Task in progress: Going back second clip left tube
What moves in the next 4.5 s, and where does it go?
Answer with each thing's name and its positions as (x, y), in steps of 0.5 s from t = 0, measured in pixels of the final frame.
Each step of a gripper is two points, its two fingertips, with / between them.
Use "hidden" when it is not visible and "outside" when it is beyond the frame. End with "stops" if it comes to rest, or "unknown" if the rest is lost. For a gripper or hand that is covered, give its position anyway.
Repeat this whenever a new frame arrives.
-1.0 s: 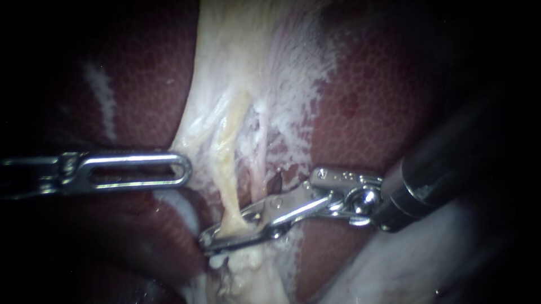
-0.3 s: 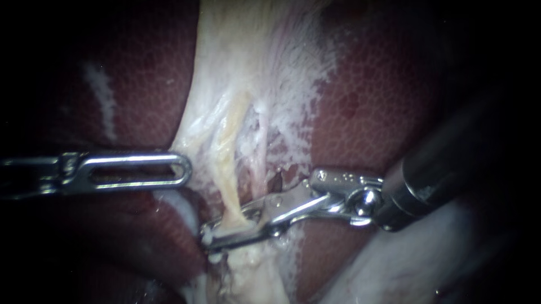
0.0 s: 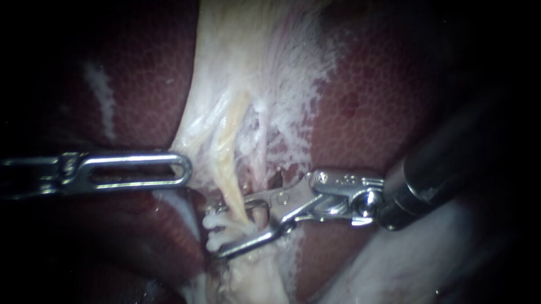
white plastic clip: (227, 223) (225, 224) (231, 231) (230, 230) (230, 229) (230, 229) (231, 229) (233, 228) (241, 227) (246, 225)
white plastic clip: (229, 241) (227, 241) (232, 247) (232, 246) (231, 246) (231, 246) (232, 246) (234, 245) (239, 243) (243, 241)
gallbladder neck with yellowish duct: (235, 115) (234, 115) (235, 118) (235, 118) (234, 118) (234, 117) (234, 117) (237, 117) (246, 115) (255, 114)
left gripper: (190, 166)/(188, 172) (191, 168)/(189, 174) (192, 168)/(190, 174) (191, 169)/(189, 175) (190, 169)/(188, 175) (190, 169)/(188, 175) (192, 170)/(190, 176) (195, 167)/(194, 173) (215, 164)/(213, 170) (235, 163)/(233, 169)
right gripper: (207, 208)/(220, 255) (201, 208)/(214, 258) (194, 219)/(208, 268) (231, 203)/(246, 257) (268, 188)/(284, 246) (324, 149)/(335, 212) (336, 133)/(346, 200) (330, 138)/(340, 205) stops

